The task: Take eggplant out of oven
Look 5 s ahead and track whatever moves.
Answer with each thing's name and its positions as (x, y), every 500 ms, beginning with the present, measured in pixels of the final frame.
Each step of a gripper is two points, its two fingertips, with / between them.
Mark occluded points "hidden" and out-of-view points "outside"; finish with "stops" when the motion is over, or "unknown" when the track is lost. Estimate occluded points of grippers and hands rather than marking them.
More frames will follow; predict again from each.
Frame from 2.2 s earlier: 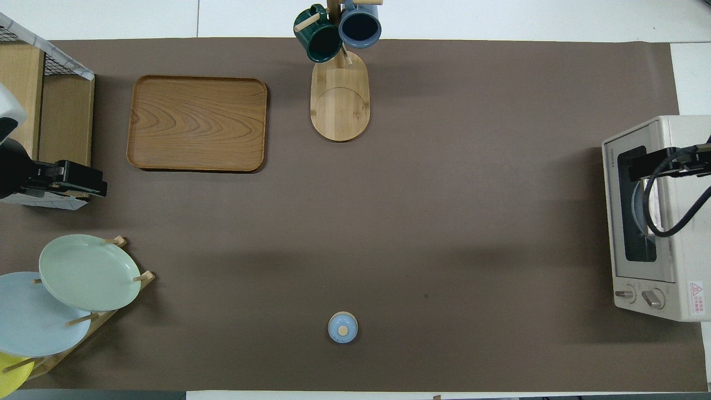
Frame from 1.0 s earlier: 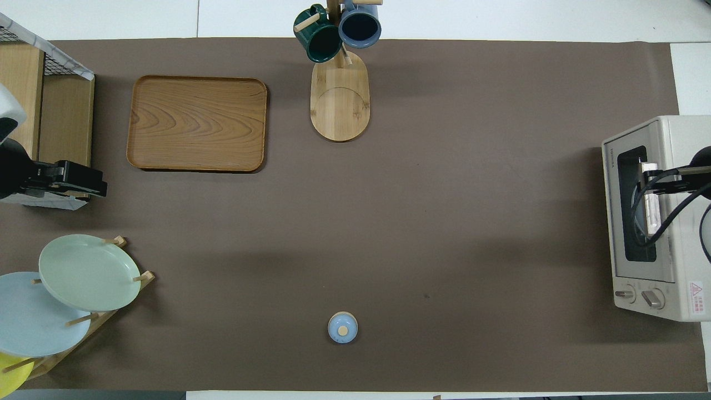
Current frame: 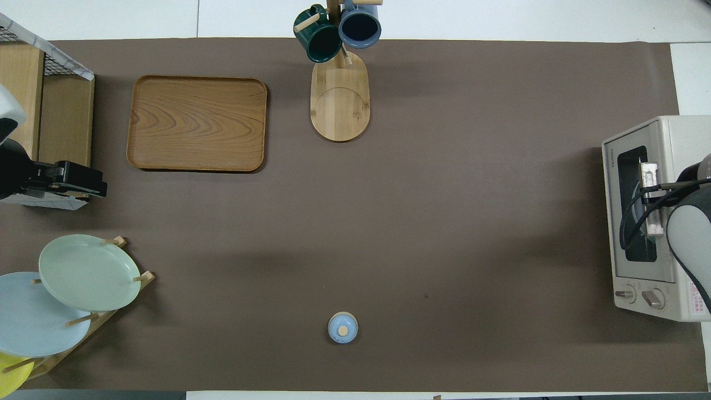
toaster oven door: (639, 203) (628, 202) (601, 203) (580, 207) stops
light blue plate: hidden hidden hidden hidden hidden (642, 209) (630, 207) (625, 205) (624, 205) (613, 199) (551, 191)
robot's right gripper: (655, 202)/(654, 202) (633, 199)/(633, 199) (584, 201)/(583, 201) (542, 199)/(542, 199) (535, 201)/(534, 201) (514, 194)/(514, 194) (578, 193)/(551, 190) (594, 202)/(573, 198) (583, 209)/(573, 209) (587, 213)/(585, 213) (520, 196)/(519, 196)

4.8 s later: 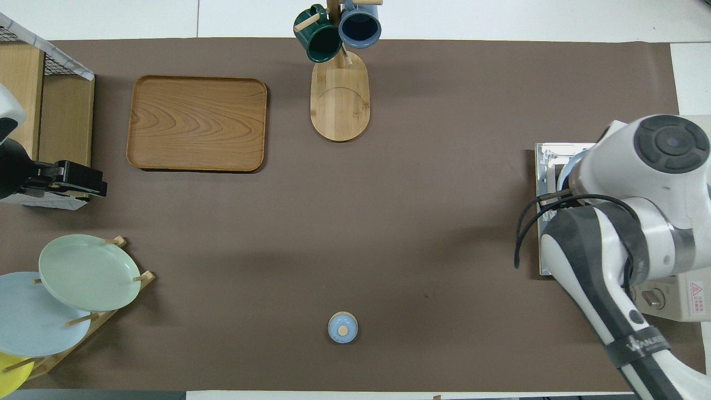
toaster oven door: (575, 209) (575, 209) (575, 209) (575, 209) (575, 209) (575, 209) (575, 209) (575, 209) (575, 209) hidden (631, 203)
light blue plate: (601, 191) (499, 190) (373, 199) (350, 206) (345, 211) stops
dark purple eggplant: hidden hidden (383, 200) (366, 208) hidden (348, 212) (348, 212) hidden hidden (295, 182) (220, 143)
robot's left gripper: (98, 187)/(39, 189) (98, 187)/(39, 189) (98, 187)/(39, 189) (99, 188)/(40, 189) (100, 187)/(41, 189) (176, 187)/(119, 186) (327, 199)/(281, 200) (367, 211)/(328, 212) (365, 213)/(336, 213) (345, 204)/(334, 205) (206, 141)/(194, 141)
robot's right gripper: (563, 203)/(562, 204) (449, 200)/(448, 201) (332, 202)/(331, 202) (312, 205)/(312, 205) (307, 197)/(288, 194) (422, 162)/(418, 162) (506, 199)/(506, 199) (527, 213)/(526, 213) (535, 213)/(535, 213) (565, 207)/(565, 207) (651, 196)/(650, 196)

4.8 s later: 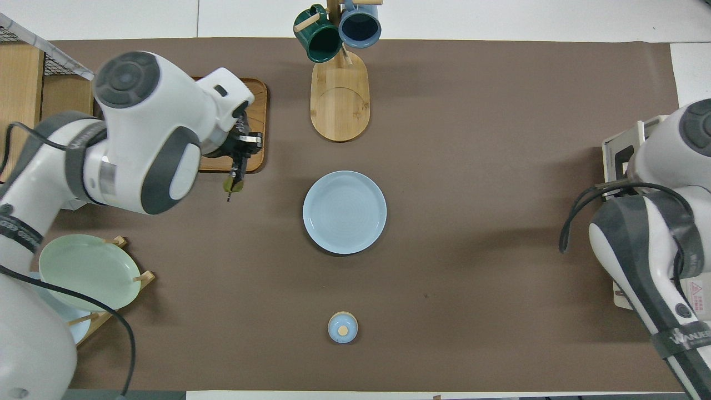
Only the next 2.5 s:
dark purple eggplant: (238, 153) (188, 124) (194, 119) stops
robot's left gripper: (255, 153)/(244, 154) (194, 122)/(184, 123) (202, 116)/(188, 116) (156, 104)/(111, 109) (73, 145)/(13, 153) (91, 194)/(34, 202)
robot's right gripper: (628, 197)/(628, 197) (657, 191)/(644, 193) (672, 173)/(620, 178) (679, 171)/(619, 176) stops

